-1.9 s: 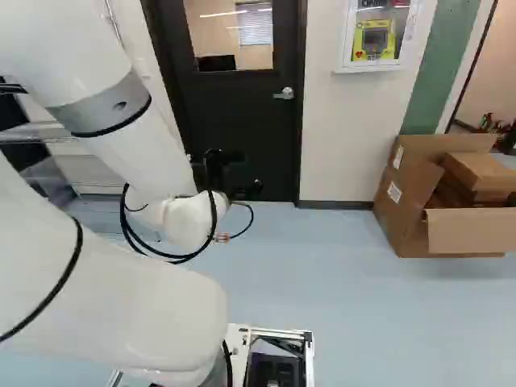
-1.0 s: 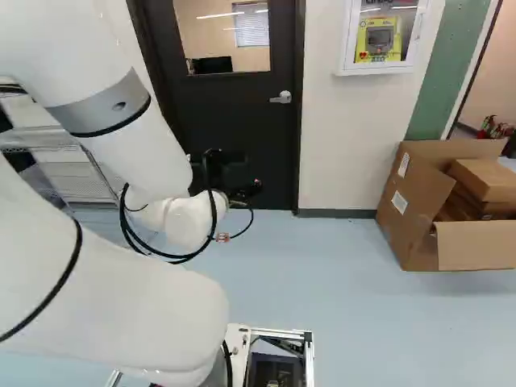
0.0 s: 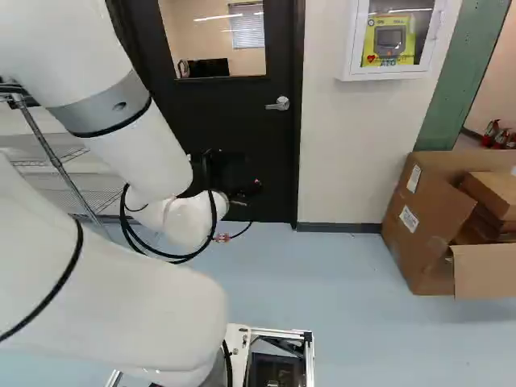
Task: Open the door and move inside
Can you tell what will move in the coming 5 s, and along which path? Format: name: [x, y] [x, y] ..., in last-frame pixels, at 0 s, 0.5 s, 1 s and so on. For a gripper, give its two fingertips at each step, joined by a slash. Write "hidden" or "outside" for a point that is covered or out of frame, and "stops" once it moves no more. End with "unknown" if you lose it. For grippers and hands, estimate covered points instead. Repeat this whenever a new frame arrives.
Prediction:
black door with window: [221, 105] [217, 108] [213, 111] [208, 115] [204, 119] [199, 123] stops
robot gripper: [228, 181]/[260, 183] [228, 181]/[260, 183] [228, 181]/[260, 183] [228, 181]/[260, 183] [228, 181]/[260, 183] [228, 181]/[260, 183] [229, 175]/[260, 177] [231, 161]/[261, 164] [233, 148]/[261, 150] [232, 137]/[261, 139] [232, 126]/[260, 128]

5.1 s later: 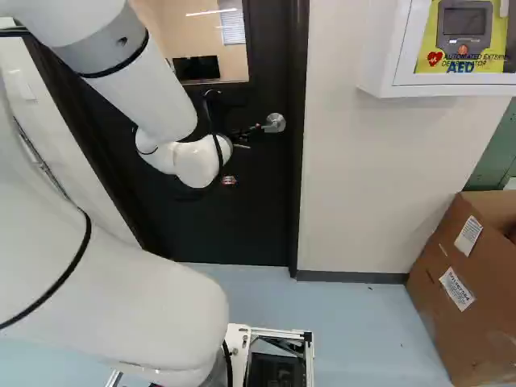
robot gripper: [231, 124]/[260, 126] [234, 118]/[261, 120] [236, 118]/[263, 119] [237, 123]/[264, 125] [239, 131]/[265, 134] [243, 138]/[267, 141] [246, 141]/[269, 144] [248, 141]/[271, 146] [249, 141]/[270, 148] [246, 138]/[266, 146] [244, 135]/[263, 143]

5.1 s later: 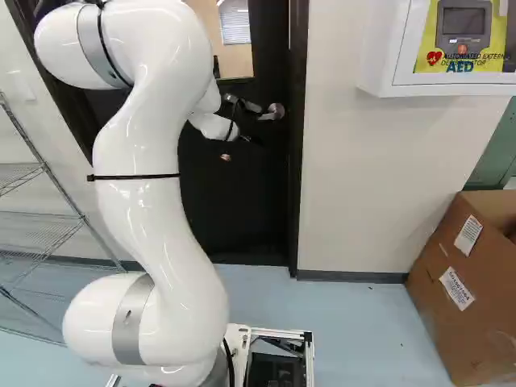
black door with window: [198, 119] [197, 118] [195, 117] [192, 116] [189, 115] stops
robot gripper: [244, 134]/[263, 142] [240, 132]/[259, 137] [232, 130]/[251, 132] [225, 128]/[243, 128] [223, 127]/[241, 127] [224, 128]/[242, 128] [227, 130]/[246, 130] [229, 131]/[249, 131] [231, 133]/[252, 133] [234, 135]/[256, 135] [236, 138]/[260, 138]

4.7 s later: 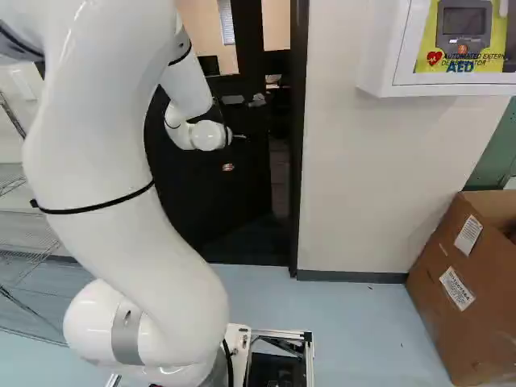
black door with window: [188, 114] [188, 114] [188, 114] [188, 114] [187, 116] [186, 119] [186, 123] [187, 126] [188, 130] [188, 134] [189, 135]

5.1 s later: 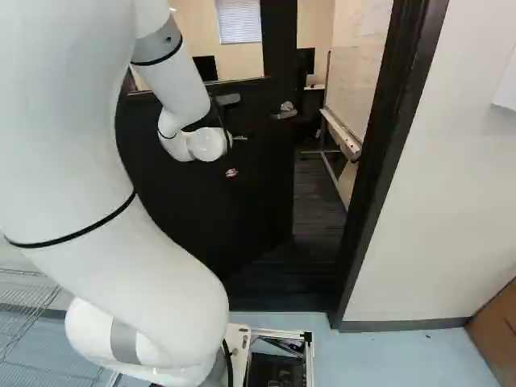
black door with window: [189, 135] [189, 135] [185, 135] [180, 134] [172, 133] [164, 133] [155, 133] [145, 134] [136, 136] [127, 137] [122, 139]
robot gripper: [235, 138]/[260, 136] [232, 136]/[256, 135] [228, 135]/[251, 134] [222, 133]/[244, 132] [214, 131]/[235, 130] [206, 130]/[226, 129] [198, 128]/[218, 127] [192, 128]/[212, 127] [186, 127]/[206, 126] [182, 126]/[202, 126] [188, 126]/[207, 125]

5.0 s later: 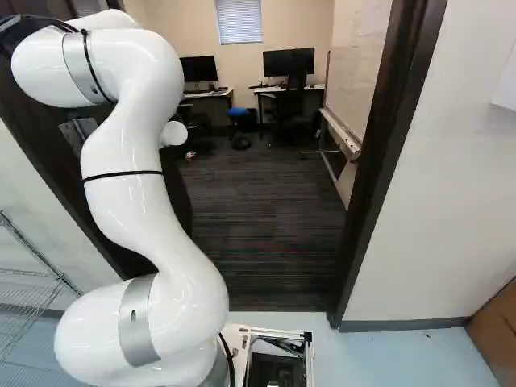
robot gripper: [188, 126]/[207, 125] [196, 126]/[215, 125] [205, 127]/[225, 126] [211, 128]/[232, 127] [218, 129]/[239, 128] [221, 132]/[244, 131] [223, 135]/[246, 134] [225, 137]/[249, 137] [226, 147]/[252, 147] [227, 160]/[256, 161] [228, 170]/[259, 173]

